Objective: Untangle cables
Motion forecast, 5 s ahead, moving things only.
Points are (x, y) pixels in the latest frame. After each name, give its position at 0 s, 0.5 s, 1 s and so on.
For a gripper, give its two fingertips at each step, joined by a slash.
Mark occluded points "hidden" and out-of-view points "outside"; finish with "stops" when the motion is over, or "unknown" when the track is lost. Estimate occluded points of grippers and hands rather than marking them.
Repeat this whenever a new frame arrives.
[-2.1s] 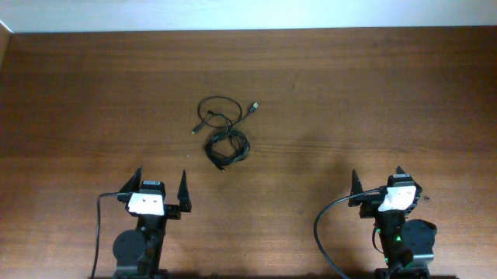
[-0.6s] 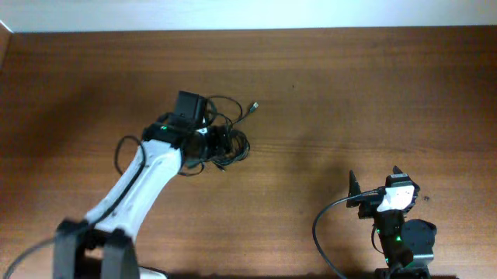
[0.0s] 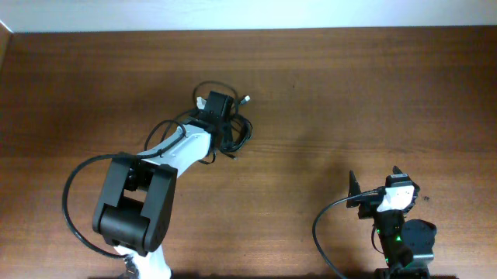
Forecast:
thick black USB cable: (227, 118) (229, 144) (244, 172) (249, 177) (249, 177) (246, 182) (250, 183) (254, 180) (238, 168) (260, 189) (262, 193)
thin black cable: (233, 135) (237, 152) (251, 171) (256, 174) (255, 174) (261, 171) (266, 172) (267, 171) (252, 151) (274, 166) (277, 169)
long black cable: (234, 134) (238, 152) (252, 170) (256, 173) (256, 173) (261, 170) (266, 171) (267, 170) (252, 149) (275, 165) (278, 168)
robot's left gripper: (215, 139)/(216, 139) (212, 170)/(212, 169) (235, 191)/(235, 191) (225, 183)/(244, 174) (234, 183)/(235, 182) (244, 182)/(244, 180) (251, 185)/(251, 185) (242, 182)/(243, 182) (234, 158)/(235, 157) (263, 183)/(263, 182) (262, 187)/(263, 186)
robot's right gripper: (352, 172)/(392, 168) (352, 172)/(392, 168) (352, 172)/(392, 168) (352, 172)/(392, 168) (352, 172)/(392, 168) (352, 172)/(392, 168) (352, 172)/(392, 168) (352, 172)/(392, 168) (321, 190)/(348, 174) (298, 206)/(304, 206) (272, 182)/(274, 181)

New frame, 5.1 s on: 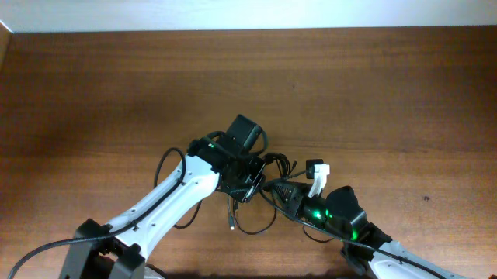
thick black USB cable: (262, 194) (251, 199) (249, 175) (248, 170) (246, 167) (242, 166) (240, 164) (238, 162) (255, 160) (267, 160) (263, 162)
thin black cable: (277, 170) (262, 181) (268, 157) (268, 156) (268, 158) (265, 156) (263, 153) (259, 149) (277, 157) (287, 164) (279, 165)
long black cable: (278, 168) (264, 179) (269, 156) (269, 155) (269, 156) (267, 155) (264, 151) (261, 148) (276, 156) (284, 163) (276, 164)
robot's left gripper: (261, 187)/(261, 186) (202, 152)/(226, 128) (226, 183)/(242, 147) (252, 158)/(252, 157) (244, 170)/(249, 148) (258, 161)/(259, 159) (251, 157)/(251, 155) (252, 159)/(253, 157) (243, 147)/(243, 146) (223, 139)/(241, 117) (267, 180)/(272, 169)
robot's right gripper: (273, 183)/(273, 183) (269, 189)/(270, 189) (266, 149)/(266, 149) (266, 157)/(266, 157) (267, 162)/(267, 162) (271, 172)/(276, 178) (265, 157)/(272, 160) (266, 148)/(273, 150) (301, 159)/(301, 159) (285, 160)/(285, 160) (283, 163)/(283, 163)

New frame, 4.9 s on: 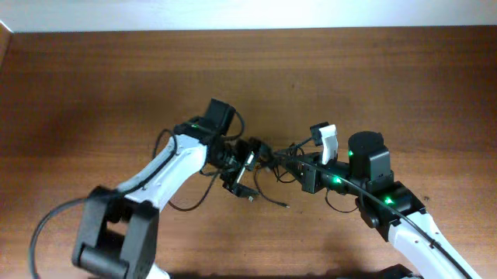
thick black USB cable: (264, 165) (254, 144) (234, 111) (250, 126) (265, 141) (269, 141) (266, 130) (259, 112) (253, 84) (240, 86) (223, 113)
thin black cable: (280, 165) (270, 157) (245, 136) (263, 150) (280, 163) (282, 162) (273, 150) (266, 127) (262, 106) (252, 108) (237, 122)
long black cable: (276, 166) (268, 151) (241, 121) (259, 135) (276, 149) (278, 148) (271, 135) (267, 115) (264, 94) (259, 106) (255, 137)
robot's left gripper: (259, 193)/(276, 159) (249, 113)/(249, 113) (220, 92)/(220, 92) (243, 110)/(243, 110) (257, 125)/(257, 125) (258, 115)/(258, 115) (258, 110)/(258, 110) (258, 107)/(258, 107) (239, 52)/(239, 52) (213, 44)/(213, 44) (222, 99)/(222, 99)
robot's right gripper: (283, 162)/(283, 162) (306, 198)/(306, 198) (300, 156)/(326, 161) (267, 141)/(282, 132) (271, 134)/(271, 134) (275, 149)/(297, 148) (271, 138)/(294, 143) (311, 125)/(314, 126) (269, 149)/(296, 155) (303, 148)/(303, 148) (303, 161)/(340, 173)

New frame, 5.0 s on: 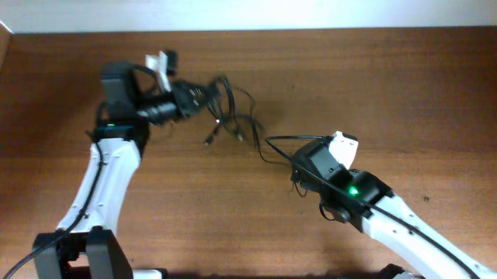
thick black USB cable: (223, 110) (224, 149) (221, 161) (220, 163) (217, 160) (214, 161) (218, 161) (225, 161) (220, 157) stops
thin black cable: (237, 120) (237, 151) (231, 160) (227, 160) (223, 161) (219, 161) (225, 165) (233, 168) (235, 159) (231, 163) (230, 164)
long black cable: (255, 136) (258, 150) (256, 152) (256, 153) (252, 152) (253, 146) (258, 140) (258, 133) (233, 112) (203, 96) (210, 107)
robot's left gripper: (215, 87)/(215, 87) (213, 137)/(243, 136) (226, 156)/(226, 156) (255, 143)/(255, 143) (230, 143)/(230, 143) (151, 163)/(176, 146) (236, 161)/(244, 169) (227, 162)/(227, 162) (201, 87)/(201, 87) (168, 70)/(168, 70) (207, 84)/(207, 84)
robot's right gripper: (304, 161)/(341, 174) (292, 179)/(329, 190) (292, 186)/(329, 197) (289, 182)/(326, 193) (250, 169)/(276, 182) (228, 132)/(228, 132) (248, 120)/(248, 120) (350, 75)/(351, 75) (260, 171)/(276, 170) (230, 168)/(252, 147) (261, 169)/(294, 163)

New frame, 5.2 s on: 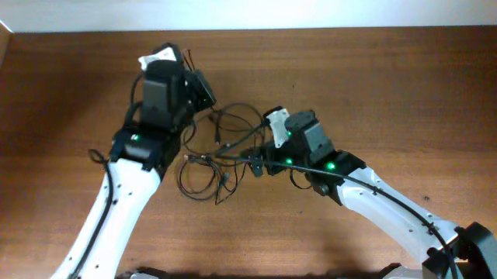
thin black cable: (230, 164) (230, 164) (231, 165) (230, 166) (231, 166) (264, 164) (264, 164) (264, 164) (264, 164) (264, 164) (260, 166)
long black cable: (214, 112) (221, 122) (215, 120) (214, 128) (225, 118) (472, 133) (462, 150) (455, 163) (455, 179) (462, 182) (464, 182)
robot's left gripper: (202, 79)/(202, 79) (199, 101)/(199, 101) (139, 137)/(159, 101) (138, 143)/(158, 107) stops
robot's right gripper: (245, 154)/(274, 141) (224, 119)/(239, 105) (208, 112)/(208, 111) (186, 130)/(200, 107) (214, 117)/(214, 116) outside outside outside (495, 159)/outside (335, 126)/(372, 138) (310, 134)/(328, 146)

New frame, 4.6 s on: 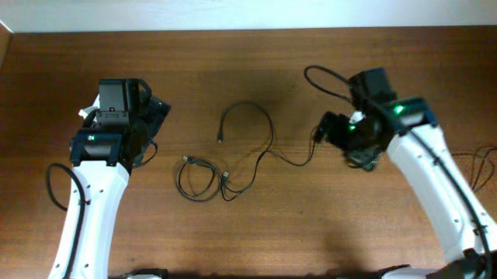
thick black USB cable: (228, 153) (228, 153) (228, 153) (228, 153) (228, 153) (235, 141) (240, 138) (239, 146) stops
thin black cable: (264, 164) (259, 167) (254, 166) (236, 181) (230, 184) (248, 152) (270, 132) (319, 163) (352, 129) (363, 128) (367, 153)
robot's left gripper: (138, 143)/(158, 107) (138, 143)/(158, 107) (138, 143)/(158, 107) (112, 177)/(132, 139) (110, 181)/(128, 142) stops
robot's right gripper: (315, 138)/(349, 158) (309, 134)/(323, 142) (276, 116)/(276, 116) (242, 162)/(242, 162) (211, 183)/(228, 166) (224, 156)/(224, 156) (255, 132)/(255, 132) (381, 86)/(381, 86) (387, 82)/(387, 82) (394, 60)/(394, 60) (374, 131)/(374, 131)

